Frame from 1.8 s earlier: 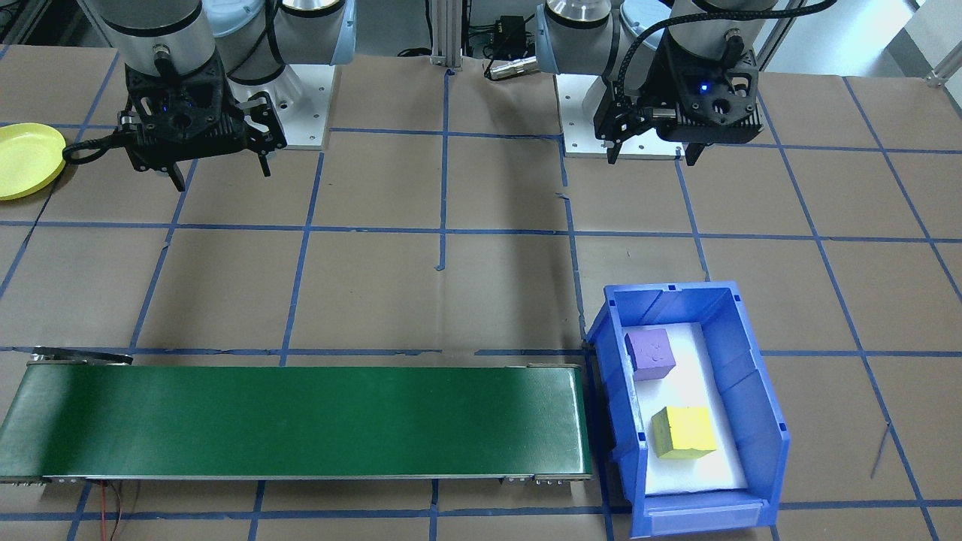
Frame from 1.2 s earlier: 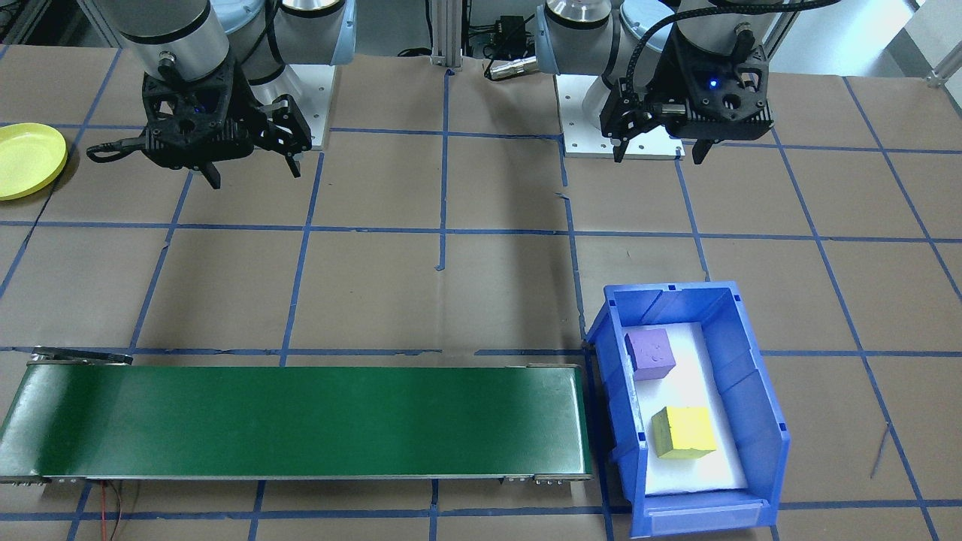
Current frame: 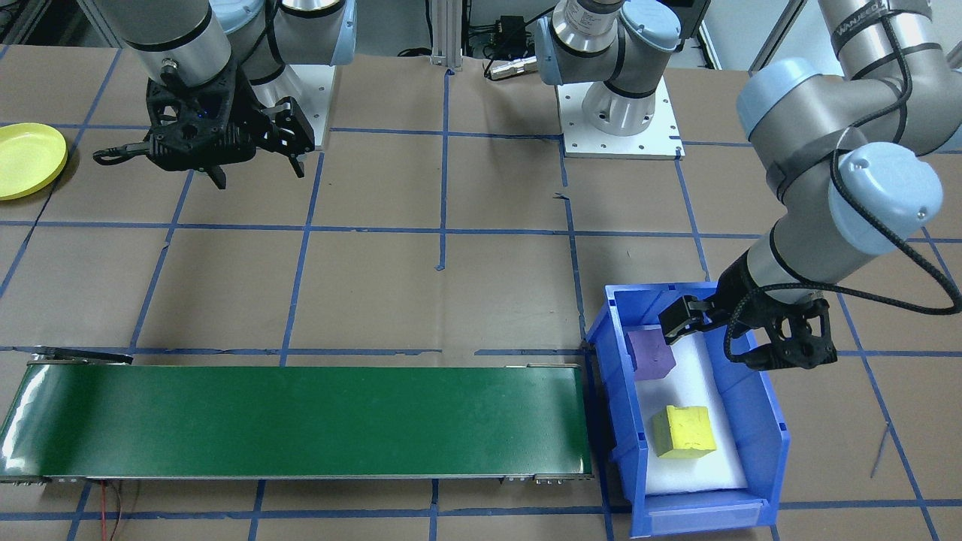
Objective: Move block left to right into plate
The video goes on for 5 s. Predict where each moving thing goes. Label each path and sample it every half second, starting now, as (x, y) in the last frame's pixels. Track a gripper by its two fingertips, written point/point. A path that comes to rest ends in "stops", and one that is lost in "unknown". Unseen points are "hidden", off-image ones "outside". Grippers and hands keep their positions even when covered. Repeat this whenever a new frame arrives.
purple block: (649, 353) (649, 353) (649, 353) (649, 353) (649, 353) (649, 353) (647, 354) (656, 353) (671, 352) (680, 351) (656, 357)
robot's left gripper: (730, 334)/(669, 339) (719, 348)/(662, 355) (707, 353)/(651, 360) (696, 353)/(642, 359) (692, 356)/(639, 359) (686, 358)/(633, 359) (671, 360)/(627, 360) (658, 364)/(638, 362) (669, 366)/(650, 364) (707, 354)/(685, 353) (676, 358)/(653, 359)

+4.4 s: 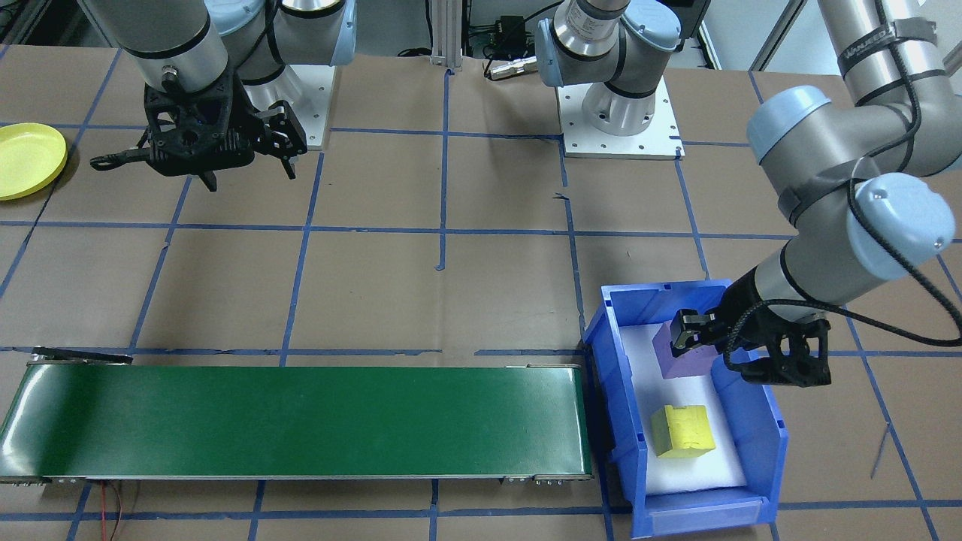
purple block: (684, 350) (662, 356) (608, 375) (550, 396) (525, 405) (514, 408) (488, 409) (458, 409) (438, 409) (416, 409) (390, 409)
robot's left gripper: (701, 356)/(679, 355) (692, 357)/(669, 357) (585, 383)/(561, 383) (566, 400)/(516, 398) (573, 397)/(510, 392) (652, 403)/(585, 405) (735, 434)/(669, 438) (738, 436)/(677, 436) (718, 441)/(661, 441) (728, 445)/(670, 447) (702, 435)/(663, 437)

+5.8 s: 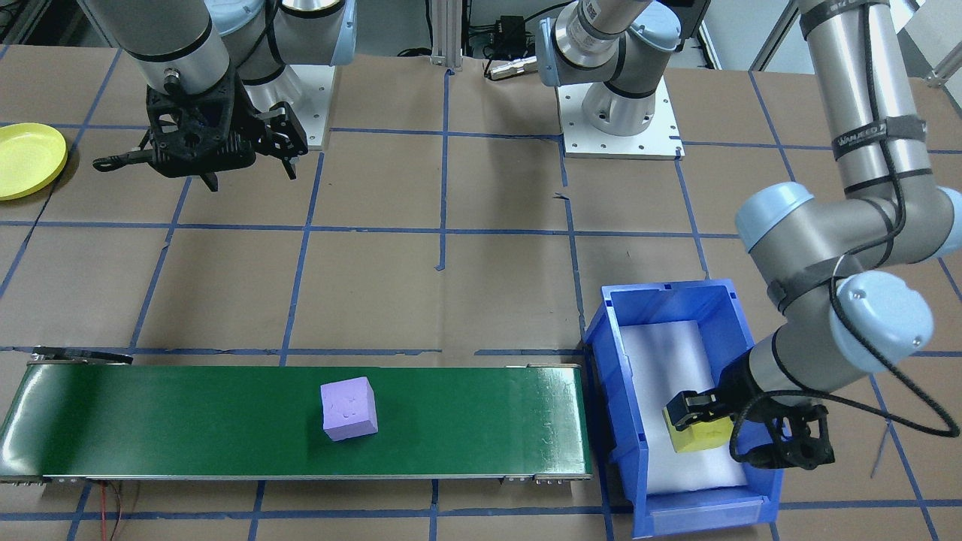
purple block: (349, 409) (321, 409) (296, 409) (270, 409) (248, 409) (225, 409) (198, 411) (163, 409) (126, 403) hidden hidden
yellow block: (697, 425) (687, 384) (629, 389) (566, 398) (557, 395) (547, 392) (530, 392) (513, 392) (494, 392) (468, 392) (442, 392)
robot's left gripper: (711, 421)/(683, 424) (706, 383)/(674, 383) (625, 381)/(592, 376) (581, 396)/(549, 391) (572, 394)/(536, 389) (581, 389)/(520, 380) (595, 390)/(528, 380) (670, 319)/(593, 316) (729, 203)/(651, 205) (686, 172)/(611, 169) (684, 169)/(609, 162)
robot's right gripper: (291, 174)/(218, 186) (291, 174)/(218, 186) (282, 191)/(211, 205) (225, 287)/(156, 300) (225, 356)/(160, 365) (229, 384)/(167, 391) (231, 394)/(173, 400) (187, 402)/(163, 406) (54, 368)/(25, 375) outside outside

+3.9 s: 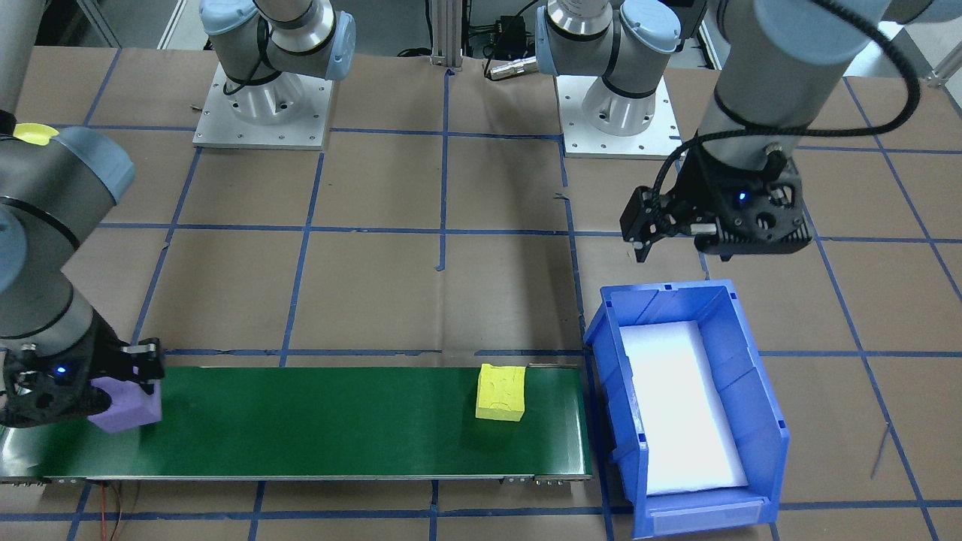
yellow block: (501, 392) (475, 392) (449, 392) (425, 393) (402, 393) (379, 394) (354, 394) (329, 394) (305, 394) (281, 395) (255, 396)
robot's left gripper: (727, 230)/(649, 232) (697, 175)/(621, 174) (679, 168)/(604, 163) (702, 166)/(627, 157) (696, 167)/(622, 156) (692, 166)/(619, 155) (691, 166)/(619, 154) (691, 165)/(618, 154) (688, 165)/(615, 155) stops
robot's right gripper: (108, 383)/(80, 389) outside outside outside outside (2, 307)/outside (154, 360)/(81, 363) (231, 386)/(171, 382) (285, 390)/(227, 382) (291, 393)/(239, 384) (271, 403)/(245, 400)

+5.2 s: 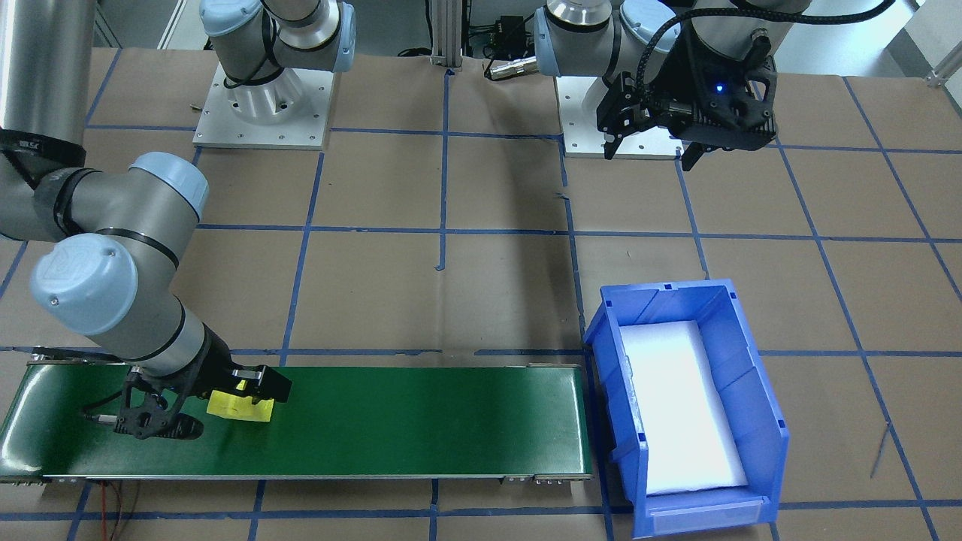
yellow block: (242, 397) (132, 340) (49, 273) (18, 186) (1, 135) (3, 135) (4, 135) (11, 132) stops
robot's right gripper: (257, 403)/(239, 402) (161, 367)/(144, 368) (46, 287)/(28, 289) outside outside (9, 125)/outside (14, 142)/outside outside outside (67, 235)/outside (203, 216)/(131, 213)

